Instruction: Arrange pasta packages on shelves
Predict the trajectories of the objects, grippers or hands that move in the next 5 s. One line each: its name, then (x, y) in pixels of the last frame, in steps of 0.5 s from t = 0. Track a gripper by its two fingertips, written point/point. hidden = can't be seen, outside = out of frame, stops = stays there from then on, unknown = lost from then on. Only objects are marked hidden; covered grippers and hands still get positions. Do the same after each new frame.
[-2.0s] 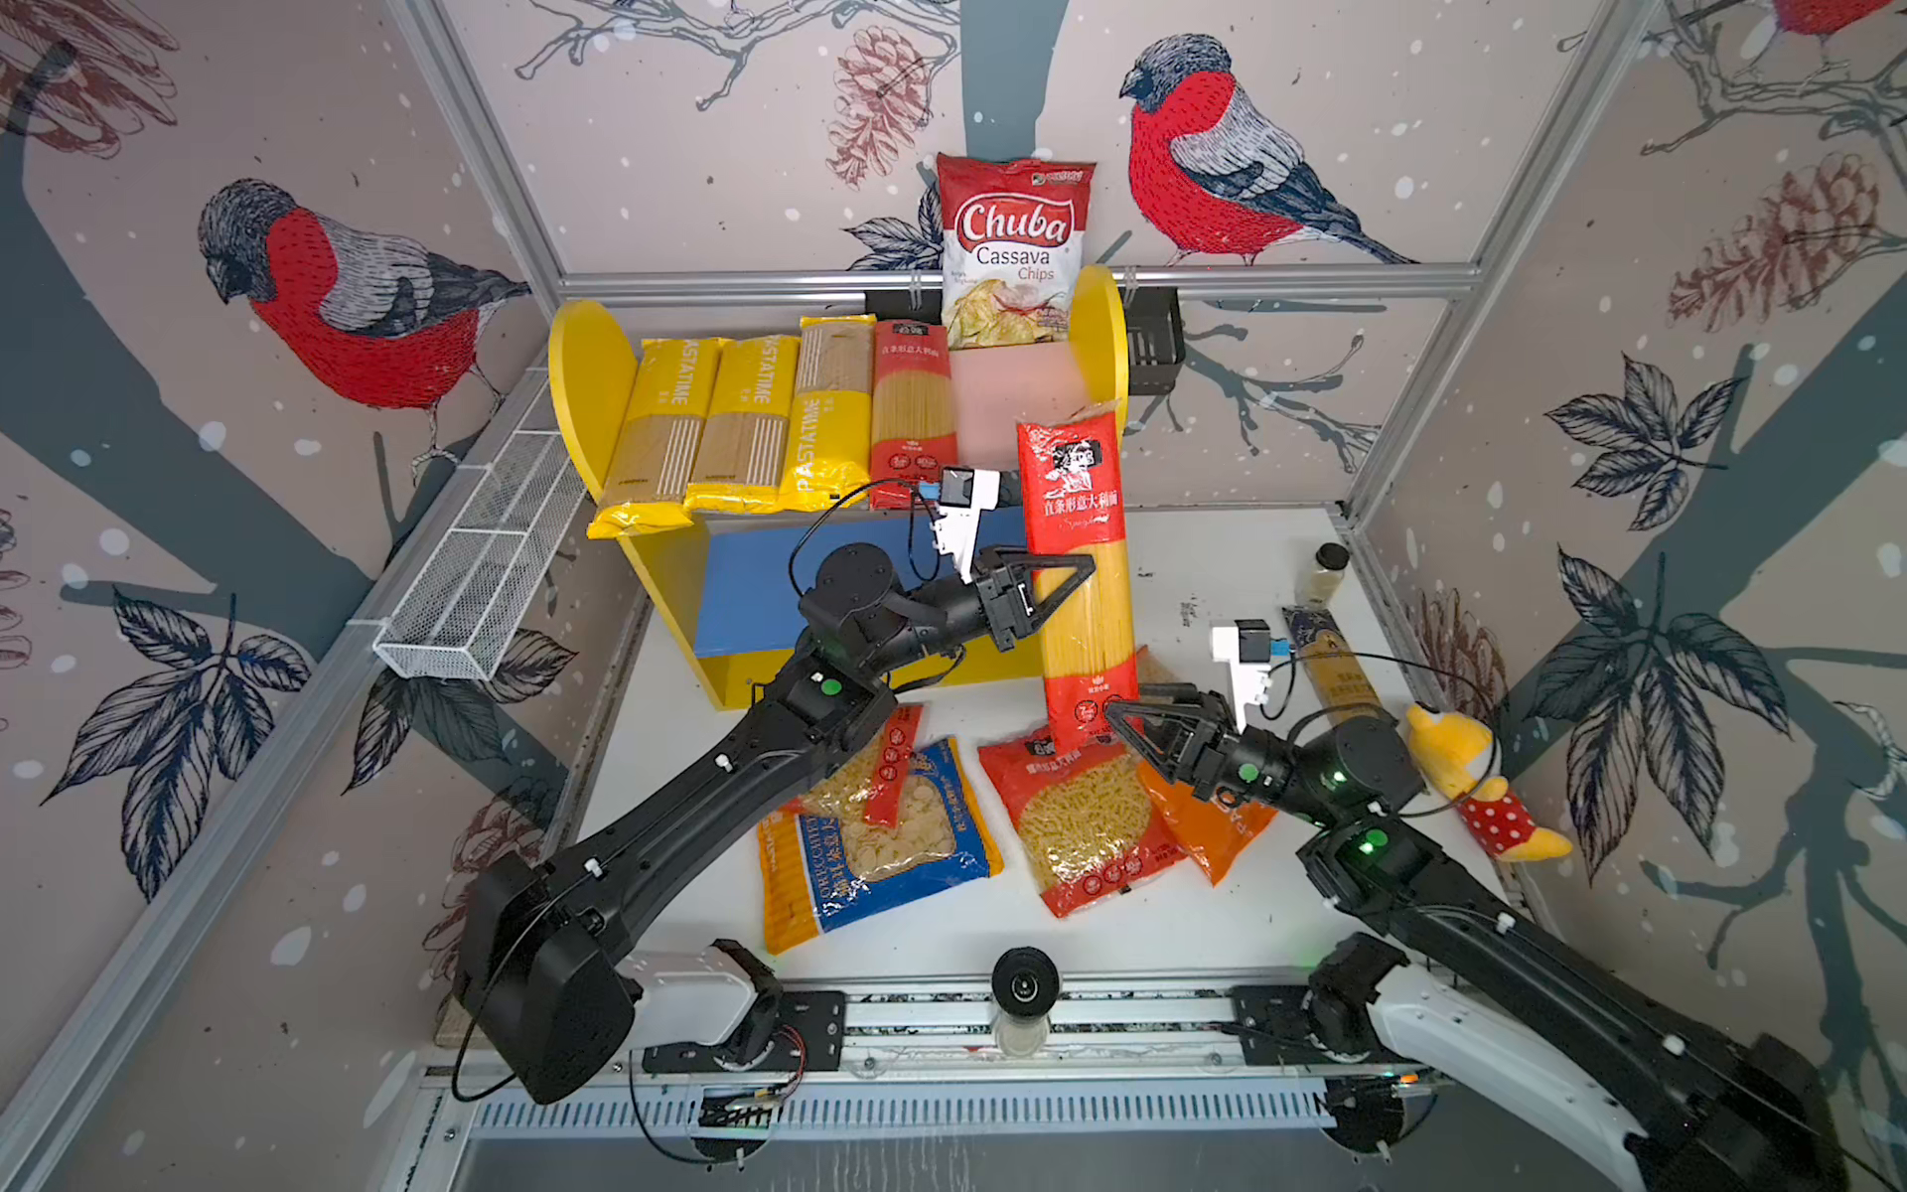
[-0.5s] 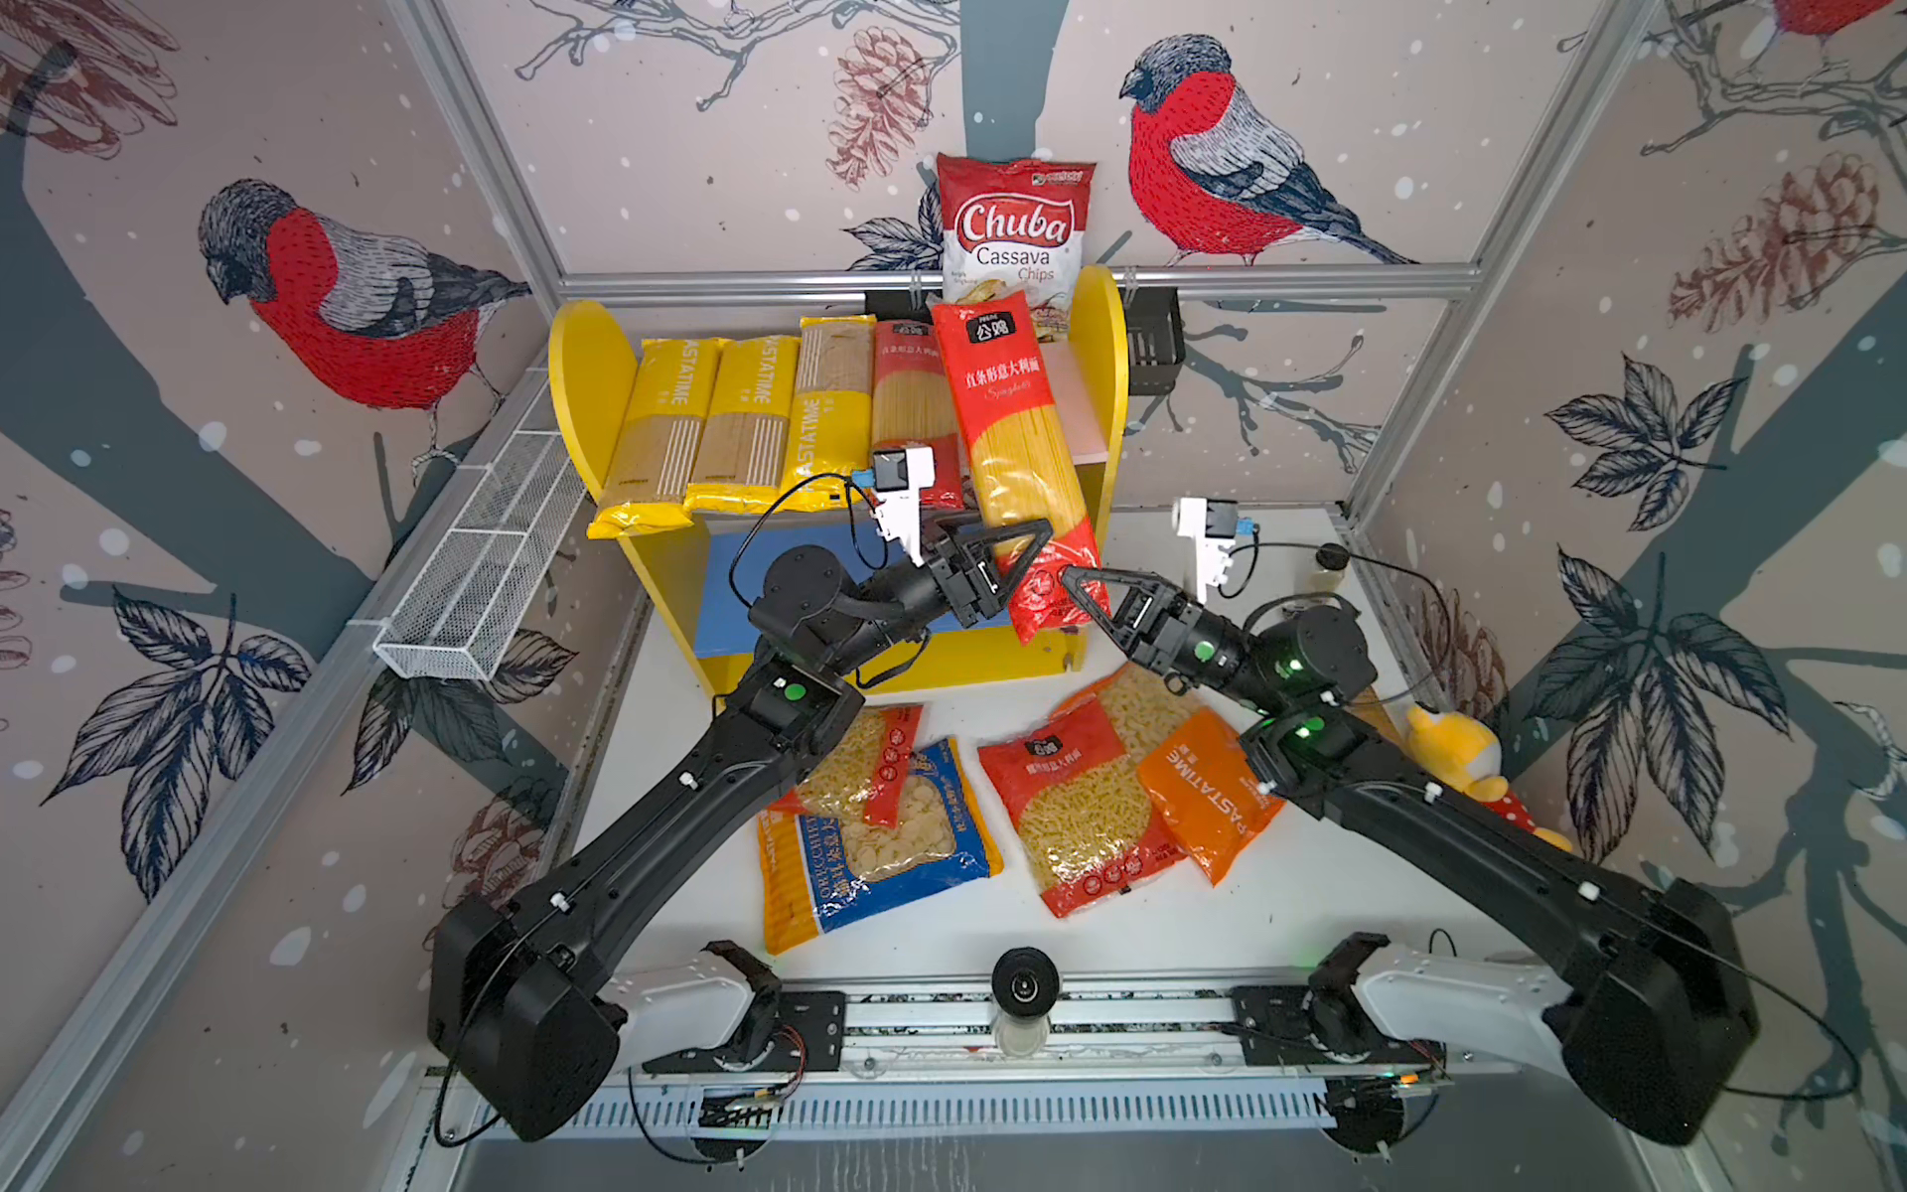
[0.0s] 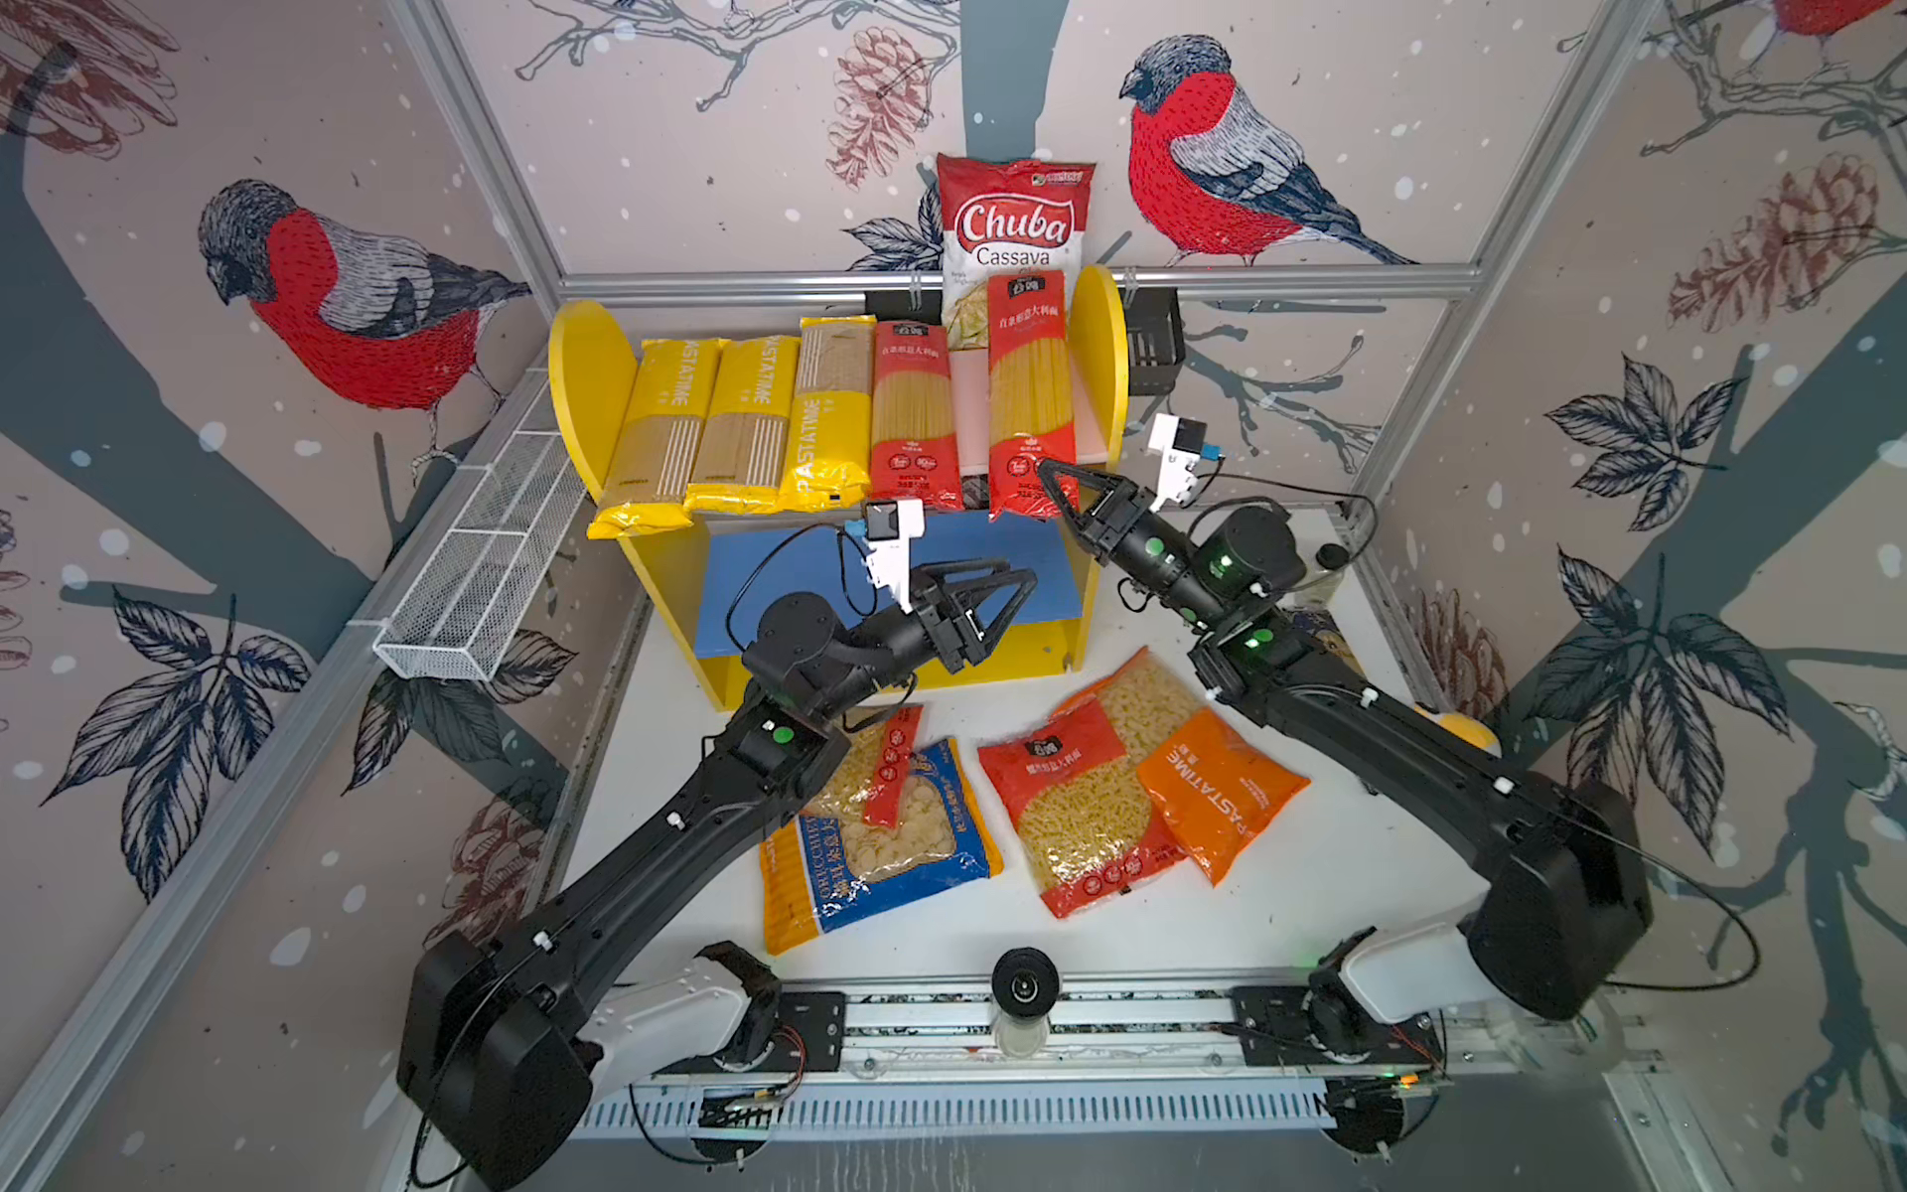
red spaghetti package: (1031, 393) (974, 396) (977, 402) stops
dark blue and yellow spaghetti package: (1350, 697) (1350, 697) (1350, 697) (1350, 697) (1350, 697) (1350, 697) (1350, 697) (1350, 697) (1351, 699) (1330, 694) (1284, 683)
robot's left gripper: (1007, 561)/(1032, 575) (977, 600)/(1004, 612) (980, 604)/(1007, 615) (982, 605)/(1008, 615) (984, 606)/(1011, 615) (985, 607)/(1012, 616) (1022, 629)/(1055, 647) (1073, 692)/(1113, 720) (1107, 723)/(1148, 747) stops
robot's right gripper: (1041, 464)/(1041, 467) (990, 457)/(991, 461) (996, 458)/(997, 463) (996, 457)/(997, 461) (997, 453)/(998, 457) (1005, 461)/(1009, 479) (1032, 516)/(1042, 528) (1196, 626)/(1217, 653) (1317, 634)/(1345, 676) (1331, 658)/(1359, 699) (1249, 642)/(1282, 679)

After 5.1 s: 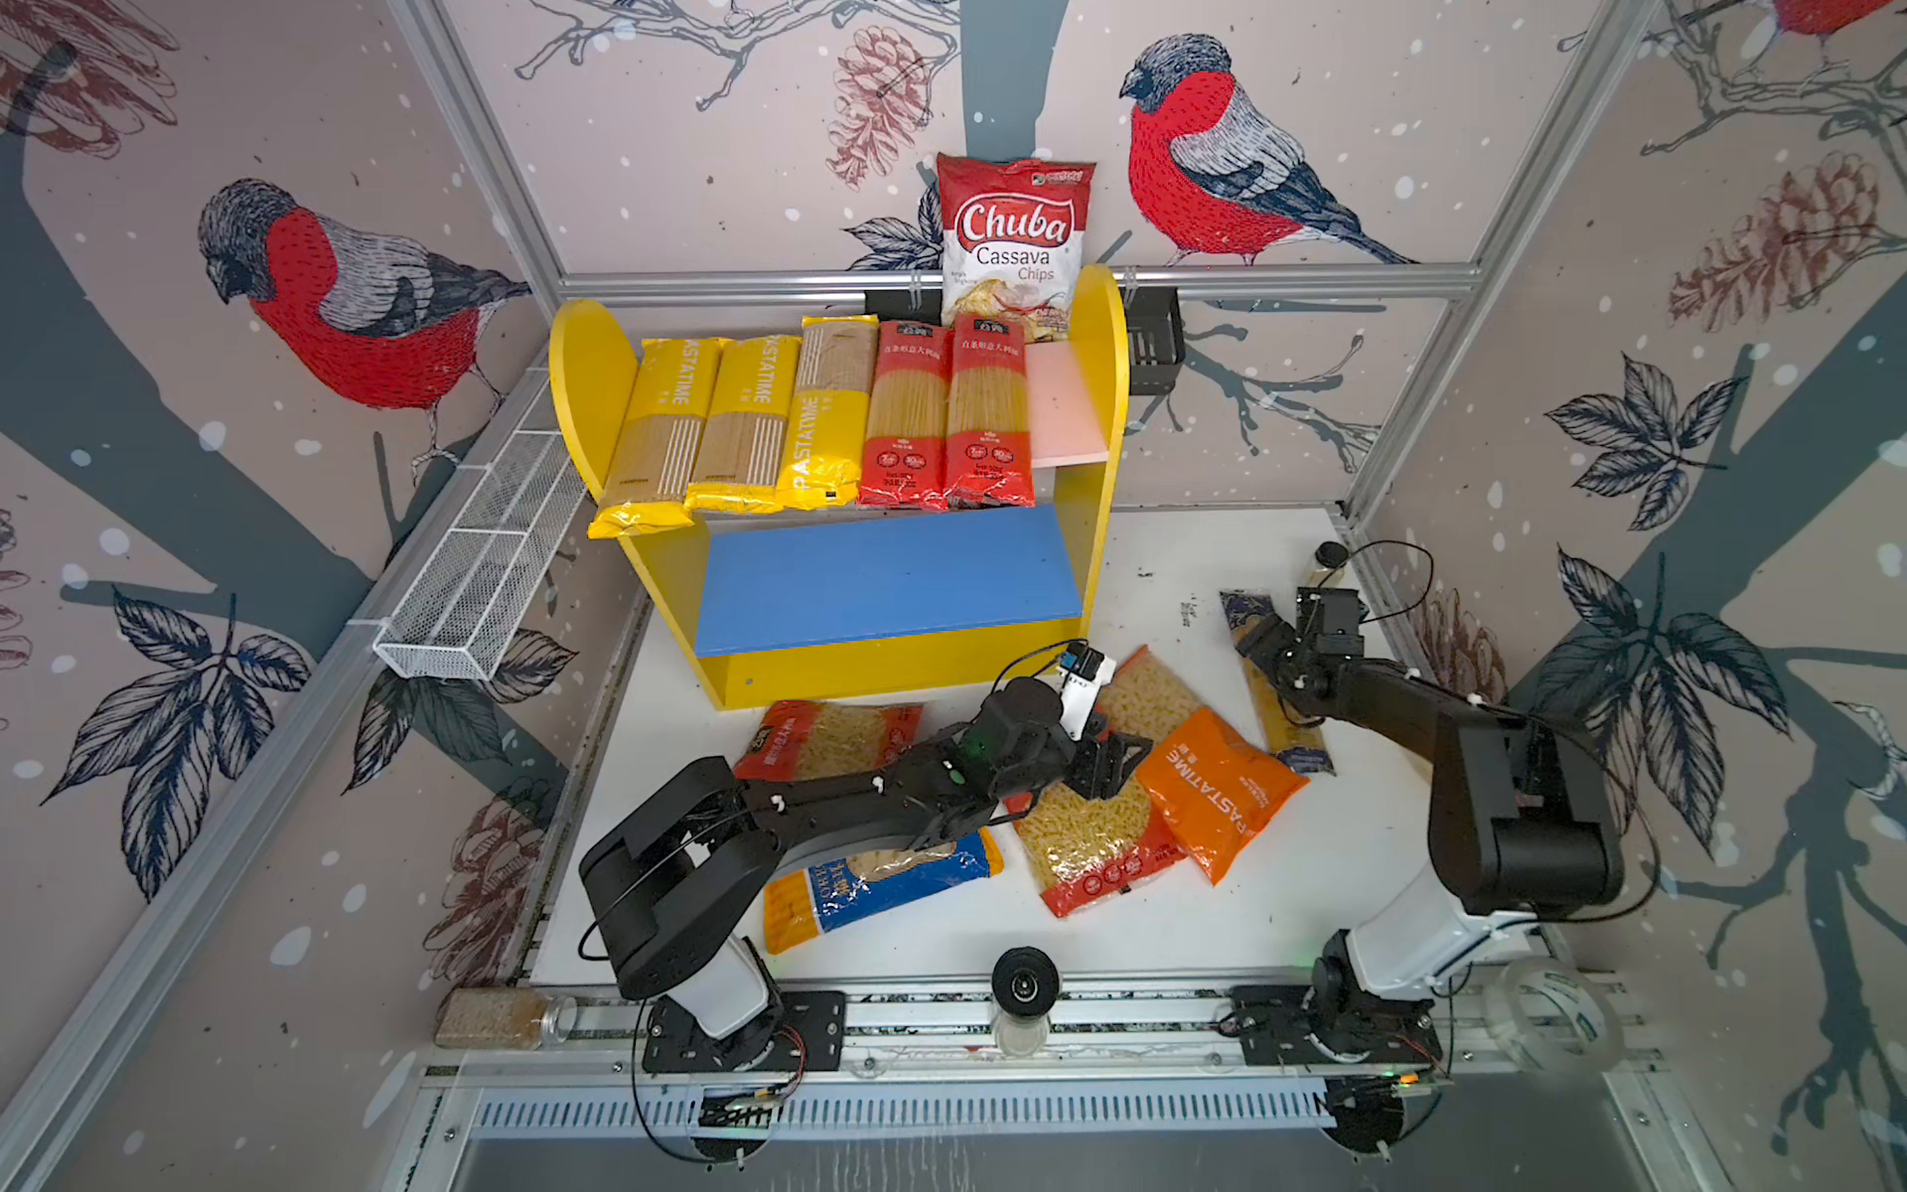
dark blue and yellow spaghetti package: (1278, 682) (1278, 682) (1272, 676) (1267, 668) (1264, 670) (1263, 673) (1267, 657) (1249, 657) (1176, 720) stops
robot's right gripper: (1249, 640)/(1291, 681) (1244, 667)/(1306, 702) (1247, 674)/(1287, 694) (1253, 672)/(1271, 678) (1255, 625)/(1280, 633) (1235, 677)/(1297, 705) (1248, 678)/(1271, 688) (1232, 666)/(1252, 673) (1150, 740)/(1190, 751) (1194, 713)/(1226, 735) (1173, 740)/(1197, 760)

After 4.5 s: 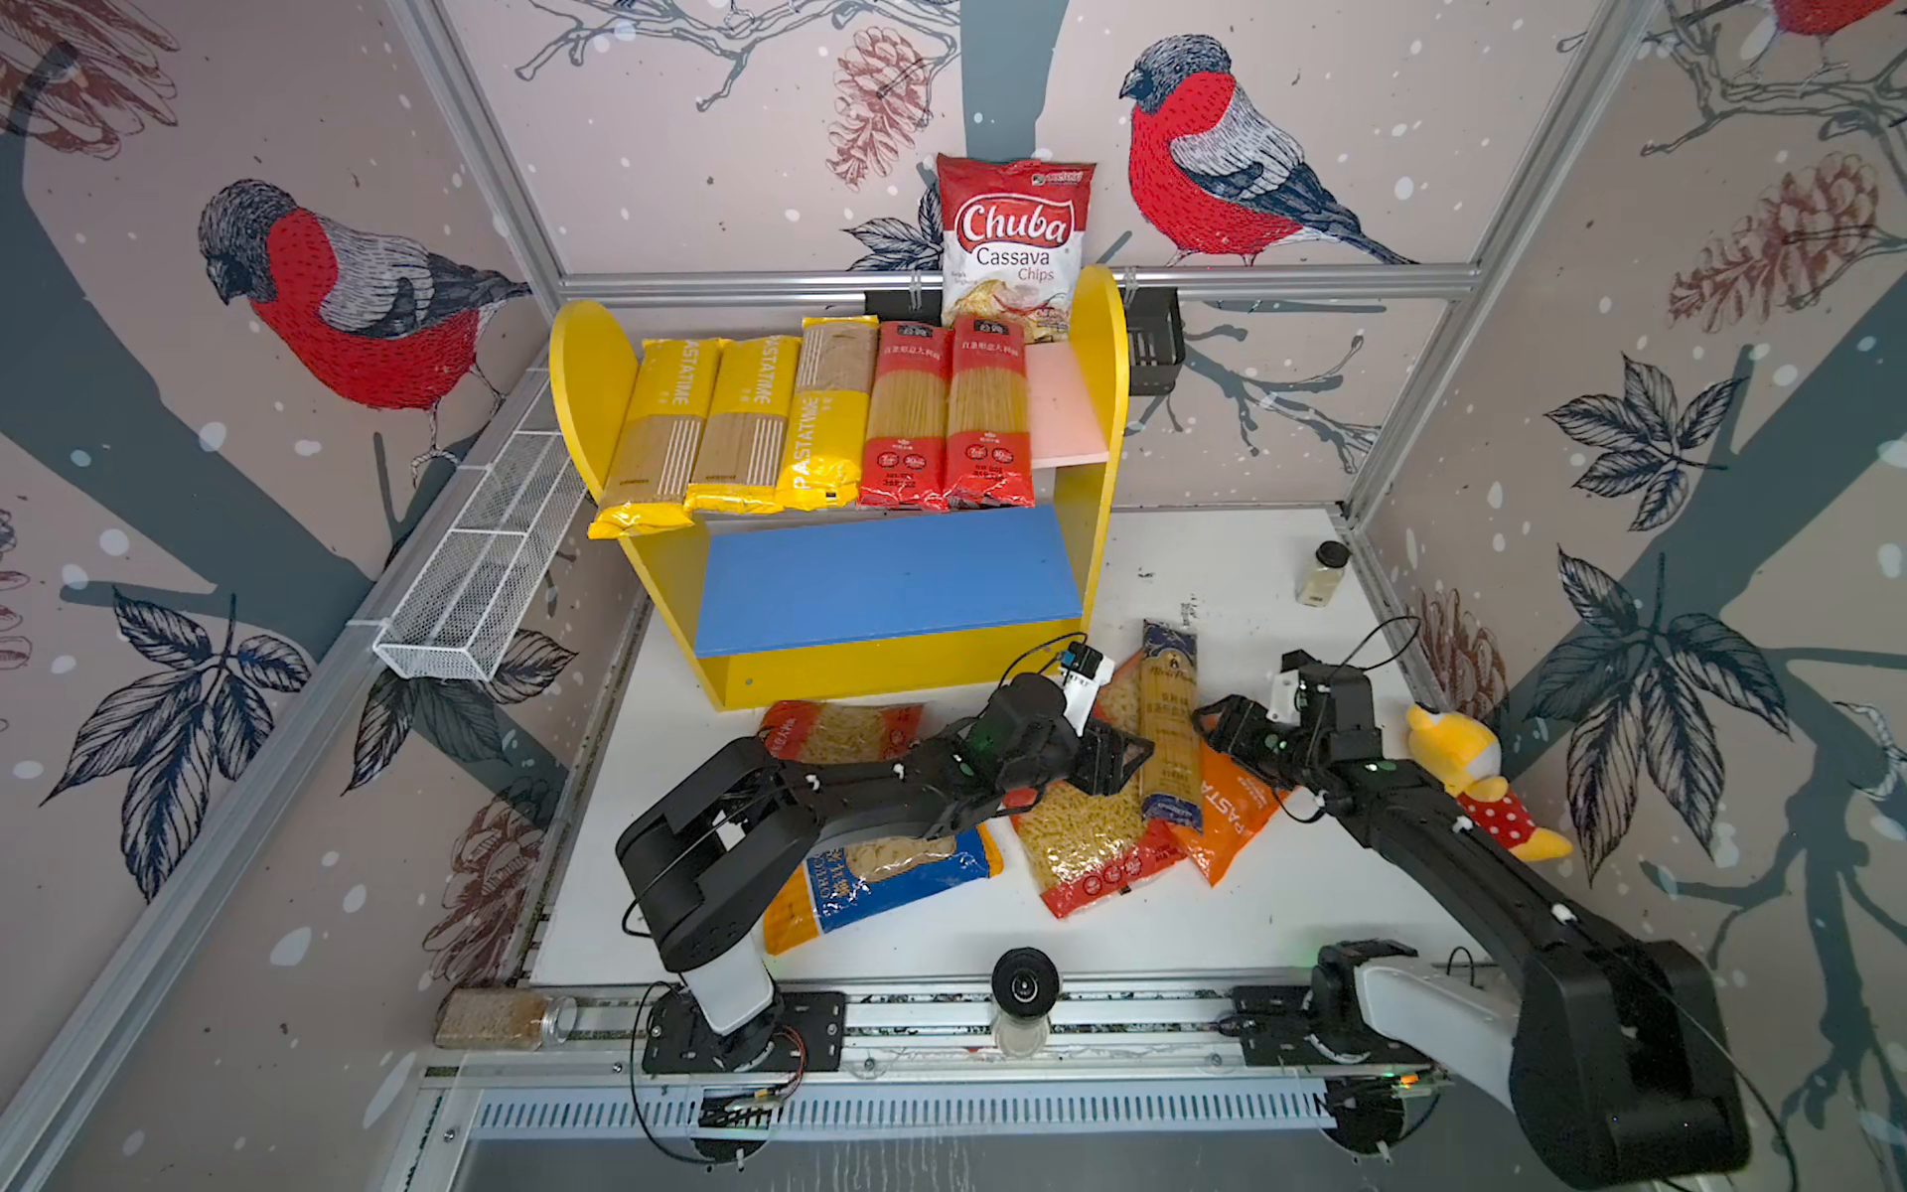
dark blue and yellow spaghetti package: (1171, 724) (1167, 724) (1164, 724) (1163, 723) (1168, 716) (1181, 697) (1187, 646) (1155, 637) (1100, 665) stops
robot's left gripper: (1113, 729)/(1152, 747) (1128, 745)/(1161, 759) (1132, 756)/(1153, 764) (1129, 758)/(1146, 763) (1127, 731)/(1144, 737) (1108, 701)/(1128, 707) (1088, 649)/(1123, 664) (1075, 629)/(1117, 652) (1089, 636)/(1119, 659) stops
robot's right gripper: (1193, 717)/(1223, 738) (1172, 740)/(1195, 760) (1157, 742)/(1178, 761) (1158, 744)/(1171, 756) (1165, 737)/(1171, 742) (1176, 718)/(1182, 722) (1183, 683)/(1188, 682) (1152, 691)/(1157, 685) (1106, 718)/(1110, 711) (1099, 709)/(1104, 702) (1096, 706)/(1113, 682)

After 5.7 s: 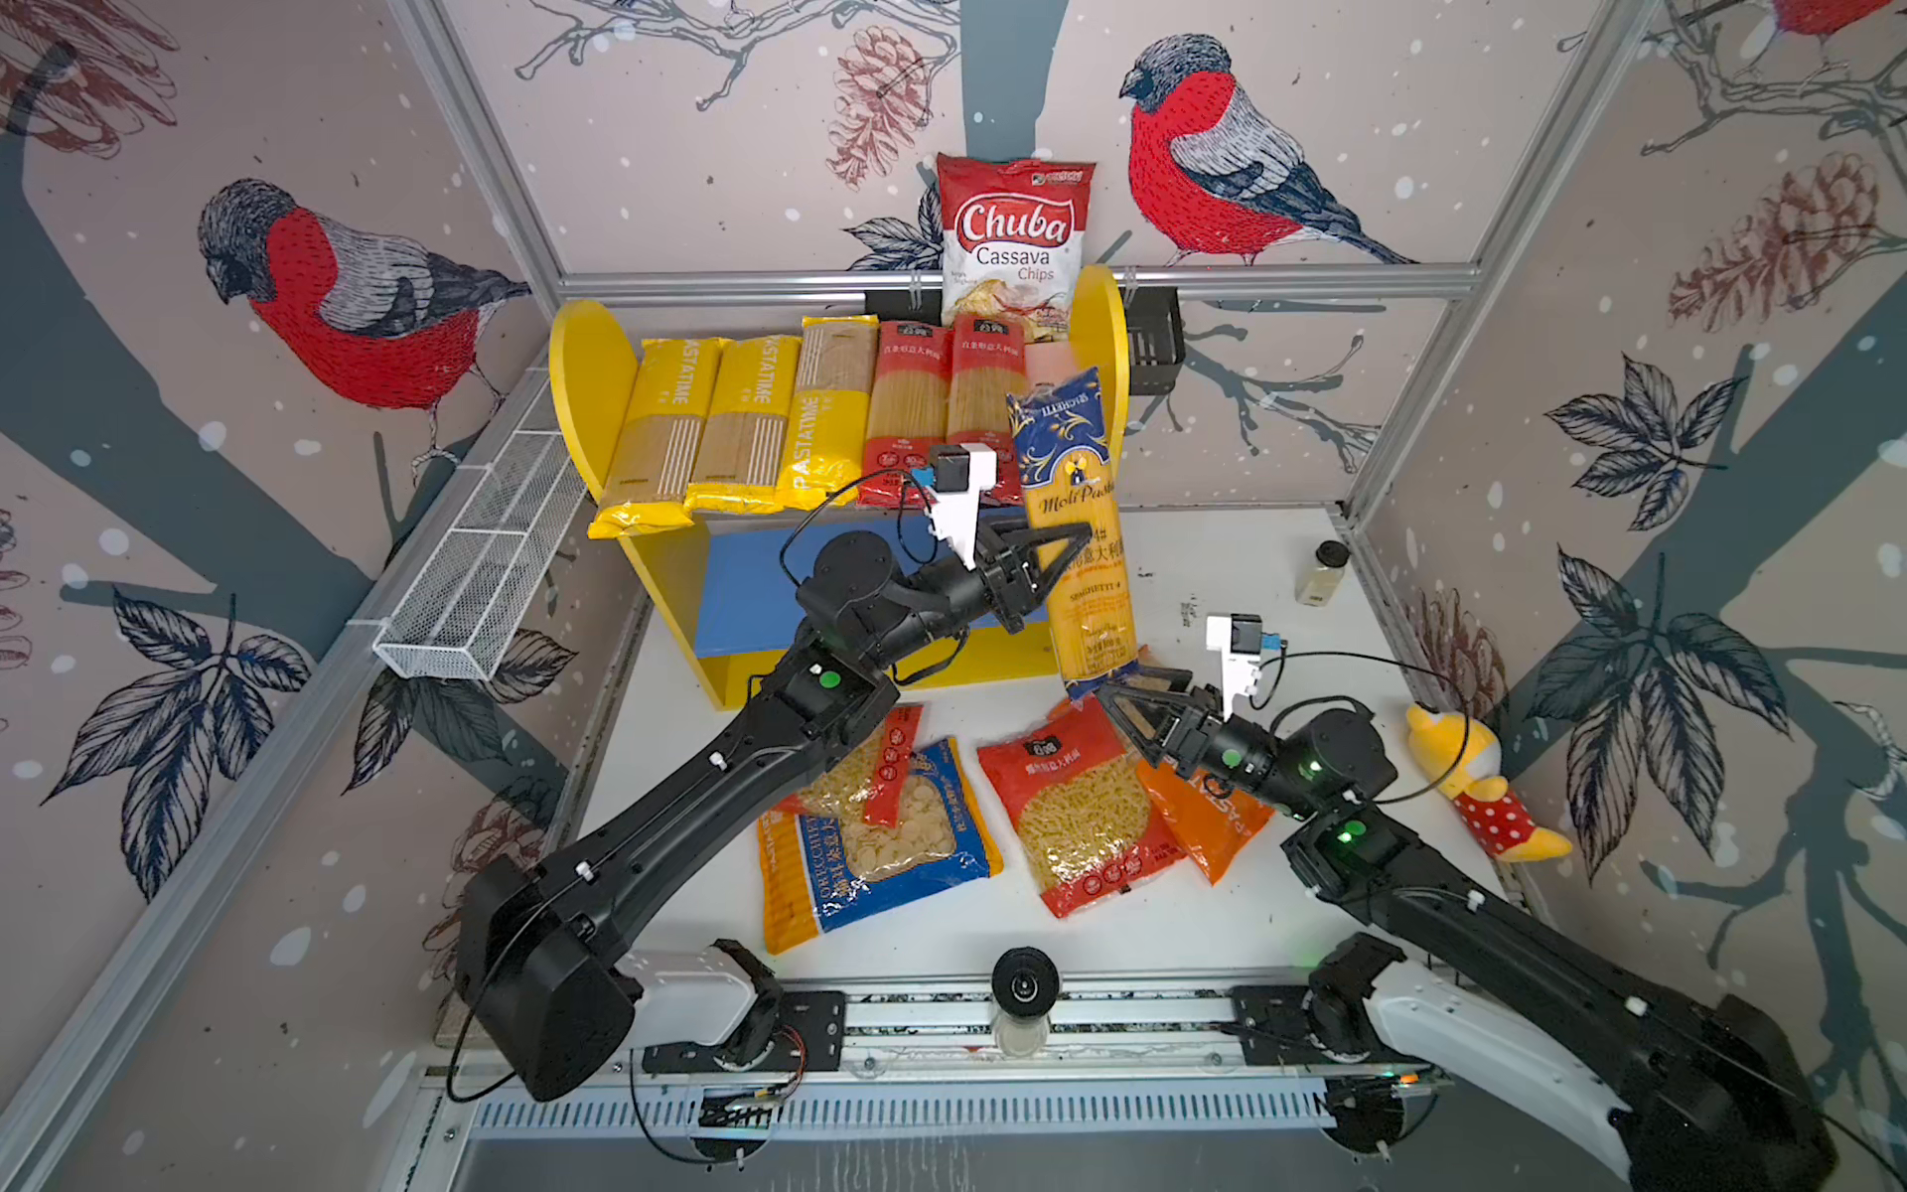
dark blue and yellow spaghetti package: (1076, 533) (1057, 513) (1055, 510) (1045, 496) (1044, 436) (1063, 371) (1058, 374) (1056, 390) stops
robot's left gripper: (1076, 517)/(1086, 525) (1051, 486)/(1058, 489) (1057, 490)/(1062, 492) (1045, 477)/(1052, 480) (1012, 504)/(1028, 513) (979, 576)/(999, 582) (997, 592)/(1018, 597) stops
robot's right gripper: (1101, 689)/(1109, 670) (1102, 649)/(1096, 637) (1102, 613)/(1093, 607) (1094, 600)/(1090, 597) (1079, 519)/(1075, 519) (1074, 433)/(1072, 440) (1068, 425)/(1067, 436) (1077, 428)/(1074, 453) (1068, 428)/(1067, 439) (1076, 413)/(1075, 441) (1089, 438)/(1089, 476)

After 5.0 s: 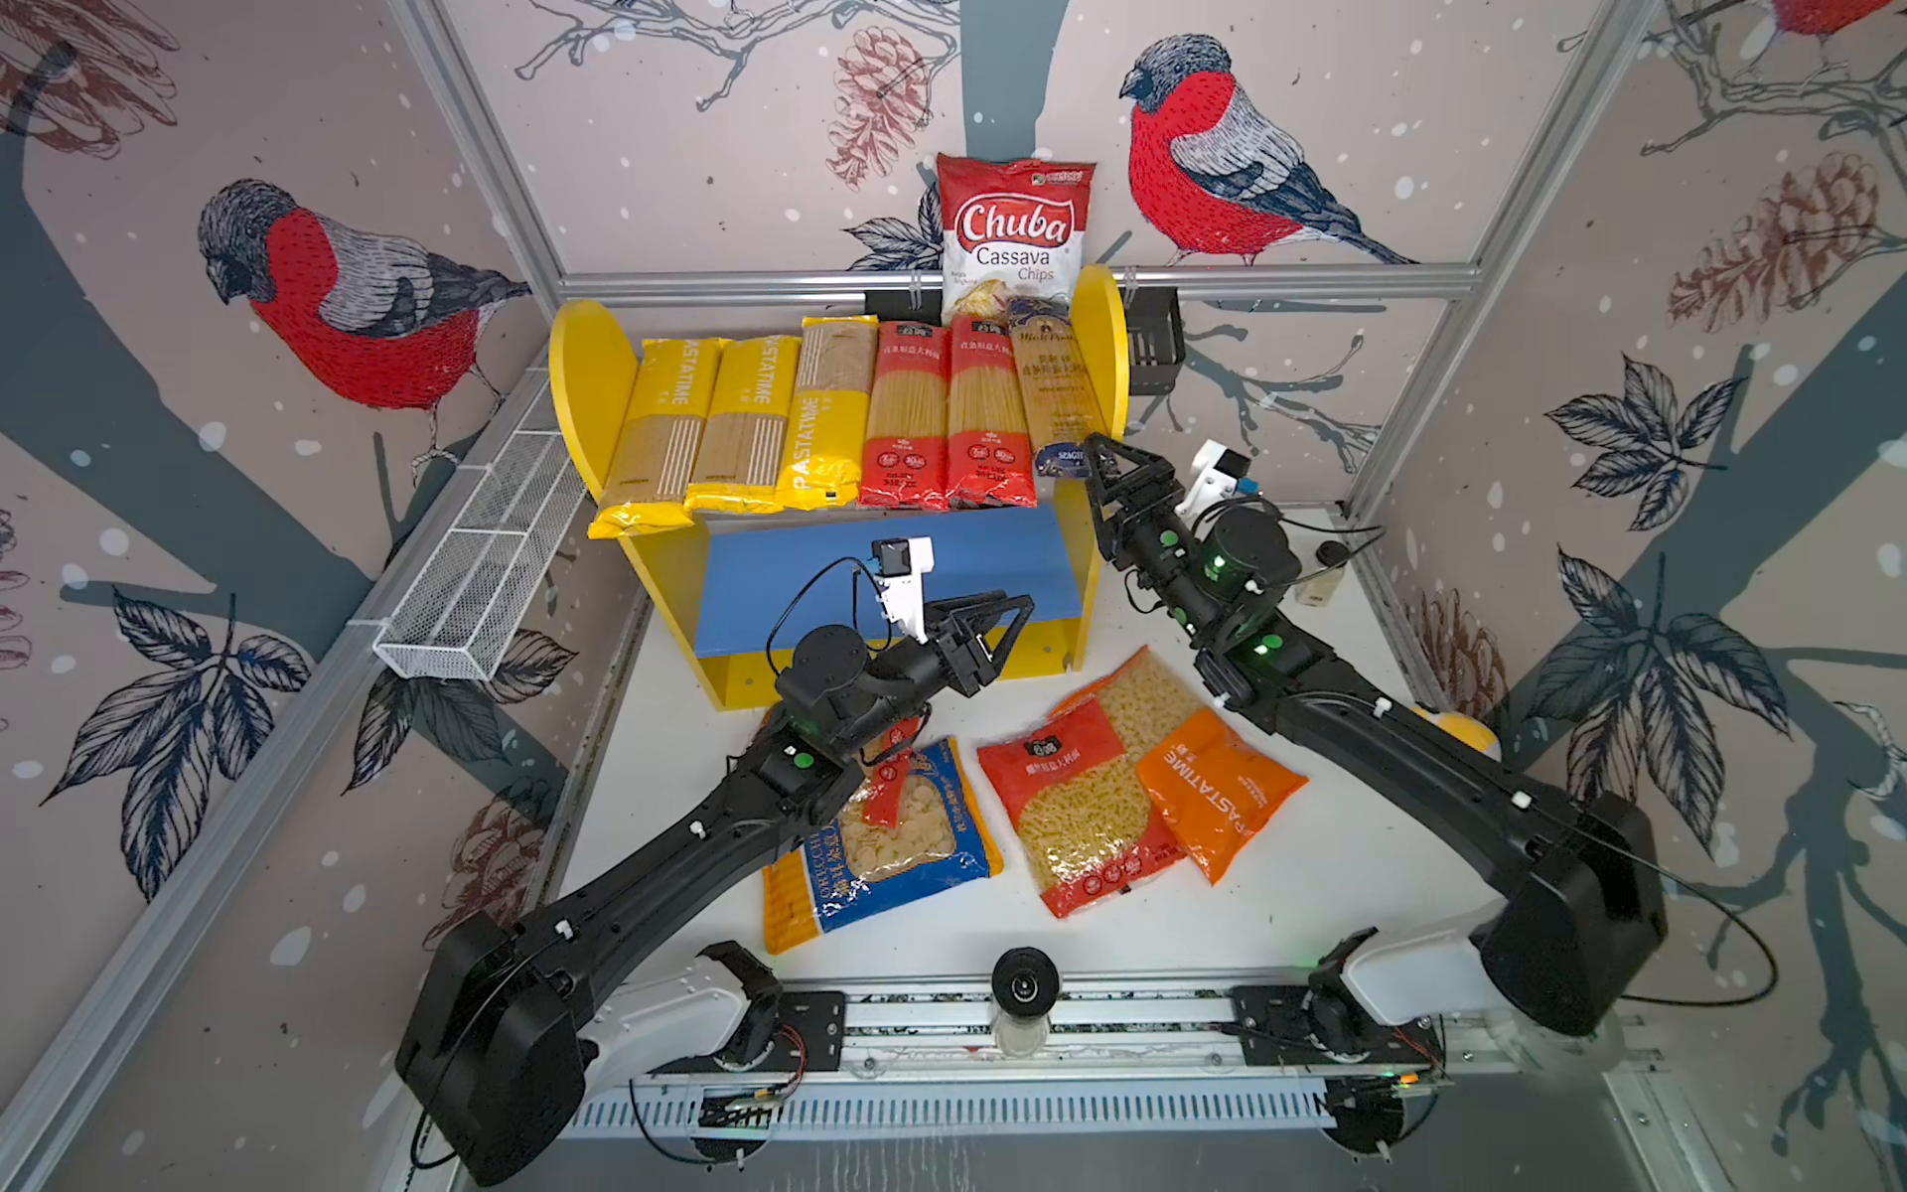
red bag of short pasta: (1082, 811) (1082, 811) (1082, 811) (1082, 811) (1082, 811) (1074, 812) (1063, 812) (1072, 800) (1094, 785) (1113, 771) (1113, 771)
robot's left gripper: (1007, 595)/(1030, 601) (1012, 609)/(1038, 617) (1007, 662)/(1040, 672) (1018, 731)/(1054, 744) (994, 783)/(1030, 794) (995, 811)/(1030, 820) (1010, 790)/(1040, 796) (1019, 774)/(1049, 781) (1025, 765)/(1055, 772) (1040, 779)/(1072, 784) (1051, 791)/(1075, 794)
robot's right gripper: (1089, 438)/(1089, 477) (1111, 491)/(1116, 524) (1104, 615)/(1126, 642) (1113, 721)/(1149, 737) (1107, 764)/(1145, 775) (1090, 793)/(1125, 799) (1082, 803)/(1111, 809) (1088, 793)/(1093, 794) (1141, 746)/(1147, 748) (1133, 763)/(1162, 774) (1111, 772)/(1119, 774)

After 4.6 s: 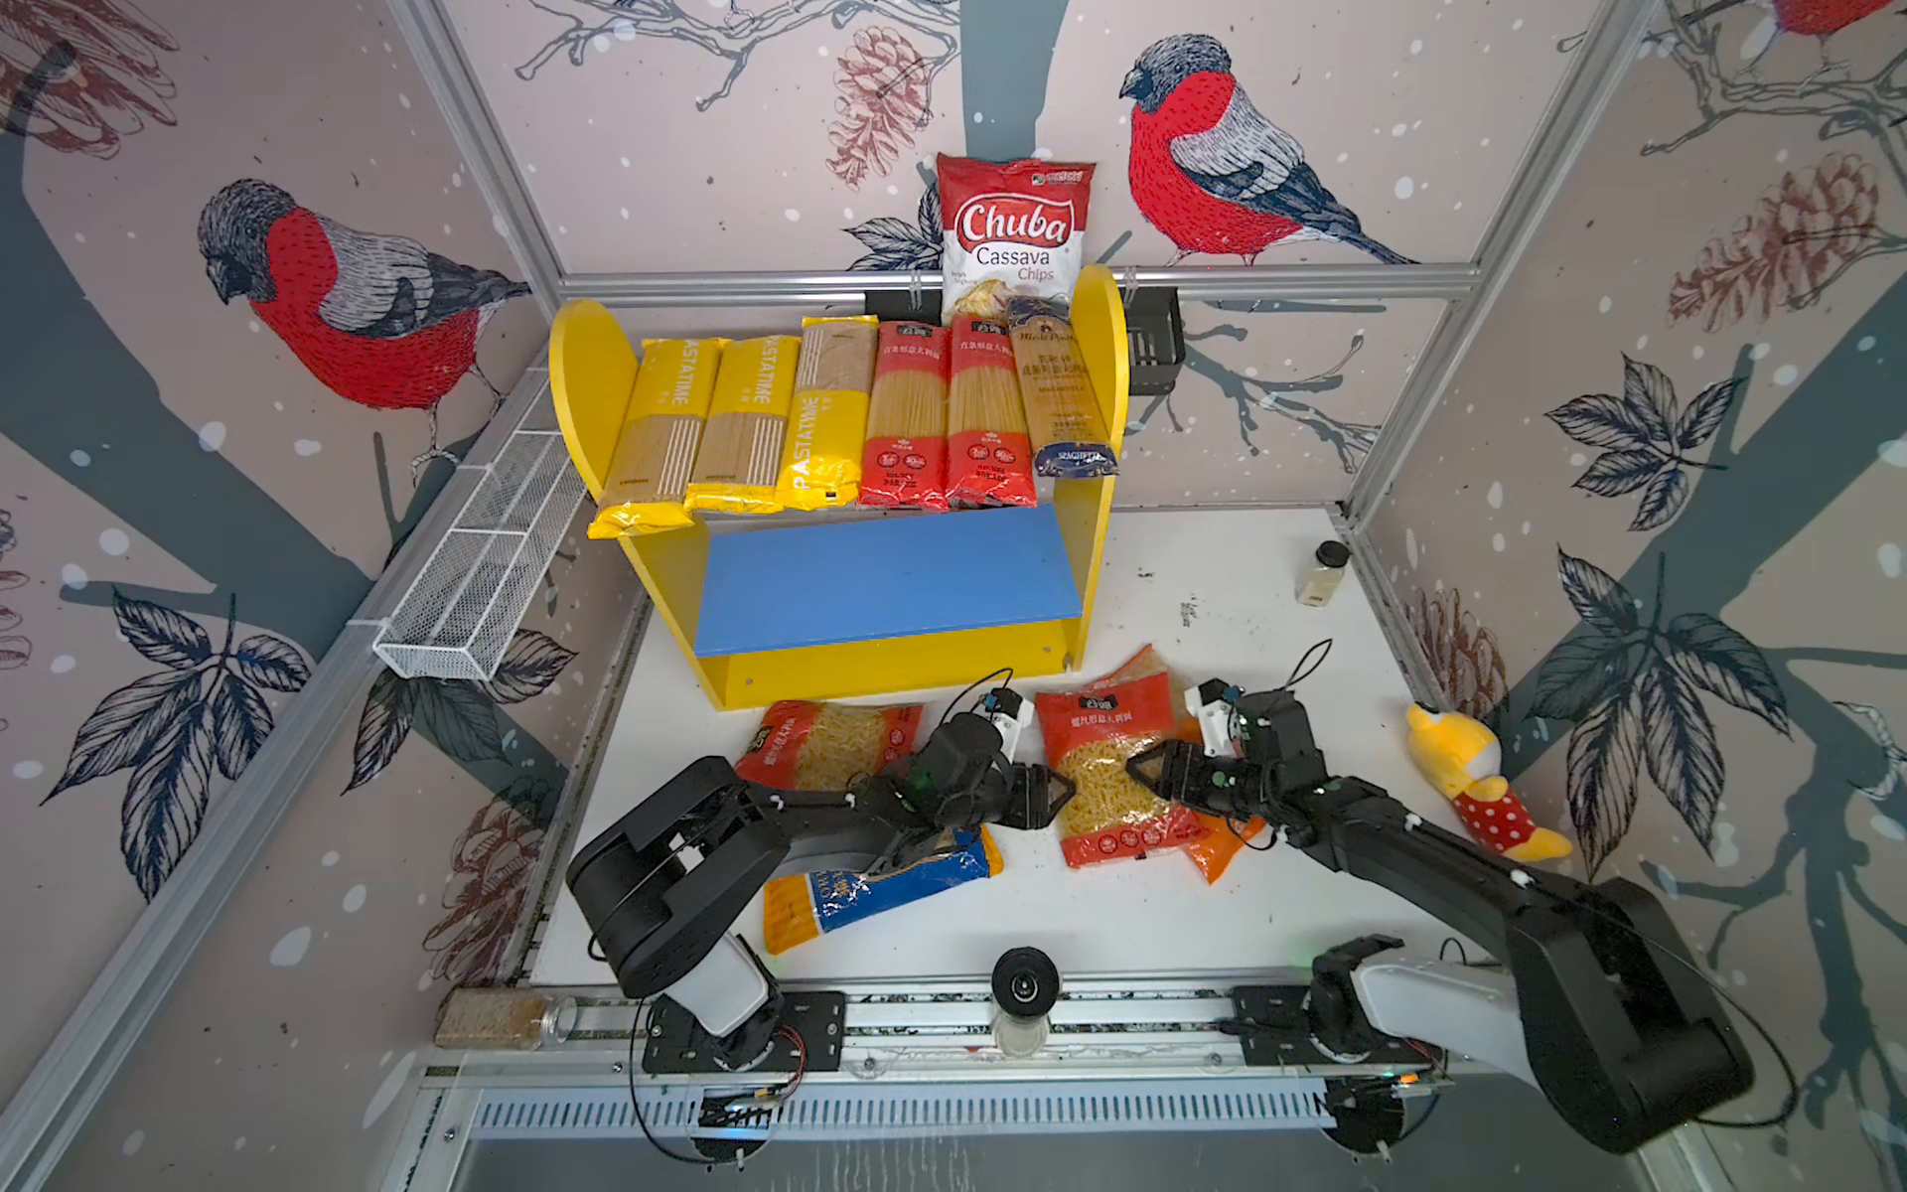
red bag of short pasta: (1117, 769) (1111, 772) (1069, 731) (991, 679) (911, 628) (882, 612) (872, 615) (865, 617) (869, 617) (870, 616) (855, 611)
robot's left gripper: (1044, 785)/(1075, 790) (1051, 783)/(1075, 786) (989, 731)/(1016, 735) (835, 674)/(871, 664) (756, 689)/(803, 659) (781, 708)/(810, 669) (804, 685)/(828, 652) (812, 687)/(837, 654) (830, 663)/(846, 639) (836, 646)/(840, 639) (817, 616)/(819, 612)
robot's right gripper: (1127, 767)/(1156, 778) (1114, 767)/(1119, 768) (1089, 730)/(1092, 731) (982, 681)/(986, 681) (900, 614)/(904, 615) (879, 608)/(887, 613) (870, 615)/(885, 627) (863, 615)/(868, 619) (866, 620)/(874, 628) (874, 628)/(888, 644) (882, 652)/(898, 668)

